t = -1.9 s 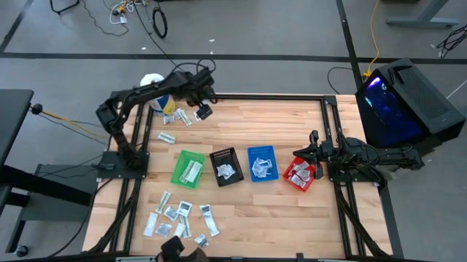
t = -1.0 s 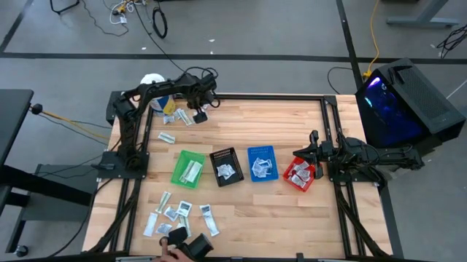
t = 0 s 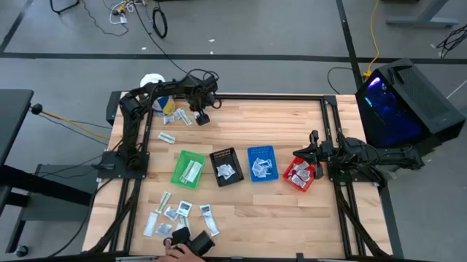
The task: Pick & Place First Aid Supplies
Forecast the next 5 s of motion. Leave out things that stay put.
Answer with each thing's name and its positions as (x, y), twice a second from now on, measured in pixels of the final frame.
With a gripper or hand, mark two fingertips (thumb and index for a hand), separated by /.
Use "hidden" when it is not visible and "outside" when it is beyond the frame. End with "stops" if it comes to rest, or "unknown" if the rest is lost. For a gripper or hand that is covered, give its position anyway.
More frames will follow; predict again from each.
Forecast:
small white sachet: (198, 115) (198, 115) (198, 115) (198, 115) (201, 110) (209, 114) (217, 130) (221, 148) (224, 161) (228, 164) (229, 165)
robot's left gripper: (196, 109)/(202, 122) (197, 110)/(202, 123) (198, 113)/(202, 123) (198, 114)/(202, 122) (198, 110)/(201, 118) (204, 111)/(208, 120) (215, 128)/(218, 138) (219, 143)/(220, 153) (222, 156)/(222, 168) (223, 158)/(225, 169) (223, 160)/(225, 171)

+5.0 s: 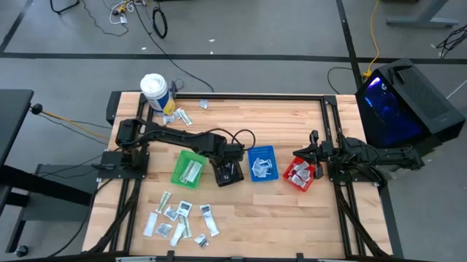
human hand: outside outside outside outside outside outside outside (158, 242)/(159, 236) (170, 237)/(175, 231) (174, 235)/(180, 229) (176, 235)/(183, 228)
robot's left gripper: (223, 160)/(225, 171) (223, 158)/(227, 171) (223, 153)/(226, 169) (215, 132)/(225, 143) (202, 109)/(215, 116) (198, 100)/(212, 104) (194, 96)/(208, 99) (195, 99)/(208, 101) (199, 96)/(212, 100) (196, 101)/(208, 106) (197, 103)/(210, 108)

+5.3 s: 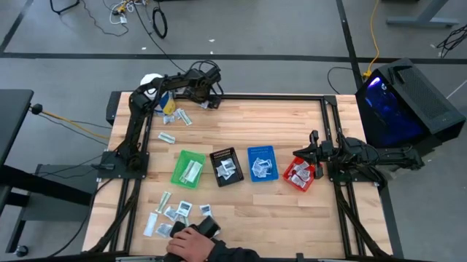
small white sachet: (204, 104) (204, 104) (204, 103) (207, 99) (219, 101) (227, 112) (229, 128) (230, 143) (229, 159) (226, 163) (224, 162)
robot's left gripper: (199, 104)/(210, 108) (202, 105)/(208, 108) (201, 106)/(208, 108) (203, 99)/(210, 102) (214, 100)/(220, 105) (227, 107)/(233, 112) (230, 118)/(235, 125) (227, 135)/(231, 142) (225, 157)/(228, 164) (224, 163)/(227, 170) (225, 160)/(228, 168)

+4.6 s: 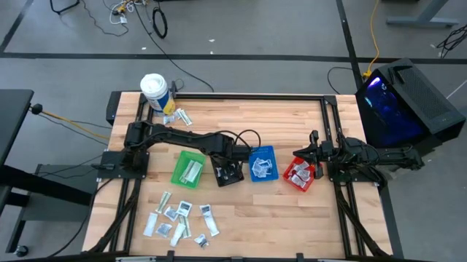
robot's left gripper: (225, 162)/(228, 169) (225, 159)/(228, 166) (225, 157)/(228, 164) (224, 153)/(229, 166) (217, 142)/(224, 155) (206, 122)/(218, 131) (198, 121)/(213, 125) (188, 124)/(203, 124) (178, 123)/(193, 118) stops

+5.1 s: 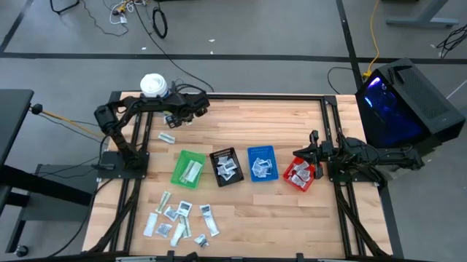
long wrapped bandage: (185, 118) (185, 118) (185, 118) (185, 118) hidden hidden hidden hidden hidden (203, 127) (195, 147)
robot's left gripper: (183, 120)/(196, 114) (183, 122)/(195, 116) (183, 122)/(195, 116) (184, 123)/(196, 118) (187, 122)/(194, 119) (188, 122)/(194, 120) (189, 123)/(194, 121) (192, 121)/(198, 120) (197, 122)/(204, 121) (199, 128)/(205, 130) (192, 151)/(197, 154)

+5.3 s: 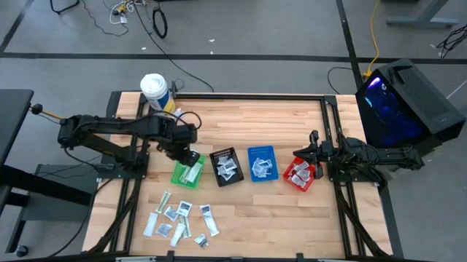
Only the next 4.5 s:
robot's left gripper: (184, 161)/(190, 164) (182, 168)/(188, 170) (183, 172)/(189, 175) (183, 171)/(190, 174) (181, 169)/(192, 175) (182, 167)/(191, 174) (195, 165)/(200, 176) (204, 177)/(201, 191) (212, 185)/(206, 198) (211, 201)/(196, 213)

